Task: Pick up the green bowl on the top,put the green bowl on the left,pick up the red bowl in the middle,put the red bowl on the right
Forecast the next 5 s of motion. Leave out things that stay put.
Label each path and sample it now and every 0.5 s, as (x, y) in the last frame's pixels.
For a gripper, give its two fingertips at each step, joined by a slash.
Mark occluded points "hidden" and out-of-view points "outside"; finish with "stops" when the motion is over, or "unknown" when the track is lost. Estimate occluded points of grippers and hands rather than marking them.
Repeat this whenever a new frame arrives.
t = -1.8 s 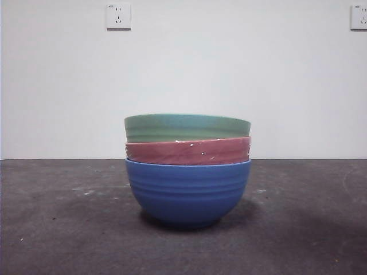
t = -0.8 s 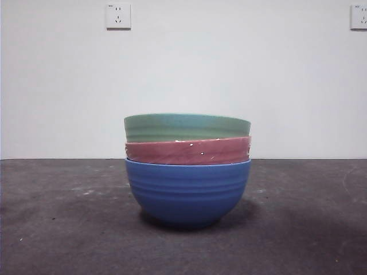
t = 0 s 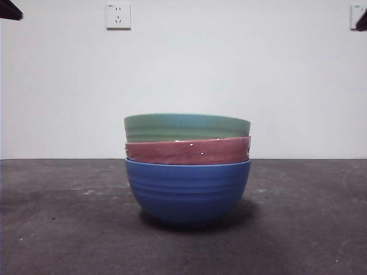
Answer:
green bowl: (187, 148) (187, 148) (187, 148) (187, 148) (189, 147) (185, 148) (122, 101) (71, 86) (62, 161) (60, 184) (61, 187)
red bowl: (188, 170) (188, 170) (188, 170) (188, 170) (189, 170) (190, 165) (197, 169) (202, 171) stops
blue bowl: (188, 191) (188, 191) (188, 191) (188, 191) (189, 191) (192, 186) (197, 190) (201, 193) stops
left gripper: (21, 17)/(28, 0) (39, 35)/(53, 15) (71, 50)/(99, 20) (124, 108)/(158, 98) (130, 135)/(139, 129) (131, 128)/(136, 131) (73, 79)/(78, 81) (24, 61)/(30, 63) (13, 138)/(18, 141) (8, 145)/(22, 144) (7, 61)/(48, 48)
right gripper: (357, 26)/(359, 29) (337, 17)/(358, 33) (335, 18)/(359, 36) (337, 23)/(362, 41) (338, 23)/(362, 42) (338, 24)/(362, 42) (338, 24)/(362, 42) (338, 24)/(362, 42) (336, 25)/(360, 43) (306, 22)/(332, 45) (217, 17)/(244, 50)

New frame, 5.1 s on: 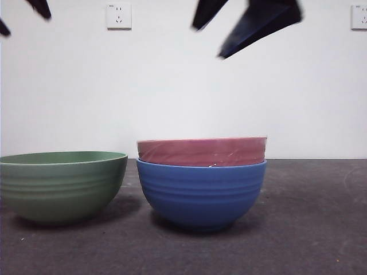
red bowl: (202, 171) (202, 171) (200, 171) (189, 156) (267, 89) (325, 110) (315, 172) (312, 184) stops
blue bowl: (201, 193) (201, 193) (200, 192) (191, 187) stops
left gripper: (8, 34)/(48, 17) (1, 32)/(13, 15) (0, 32)/(5, 14) (0, 31)/(7, 13) (0, 29)/(8, 12) (0, 29)/(9, 11) (0, 29)/(9, 11) (0, 27)/(13, 9) (0, 20)/(24, 3) outside outside
right gripper: (196, 28)/(221, 56) (163, 129)/(181, 134) (158, 150)/(166, 148) (149, 132)/(155, 129) (227, 67)/(233, 64) (283, 86)/(289, 83) (269, 142)/(278, 140) (258, 146)/(278, 146) outside outside outside

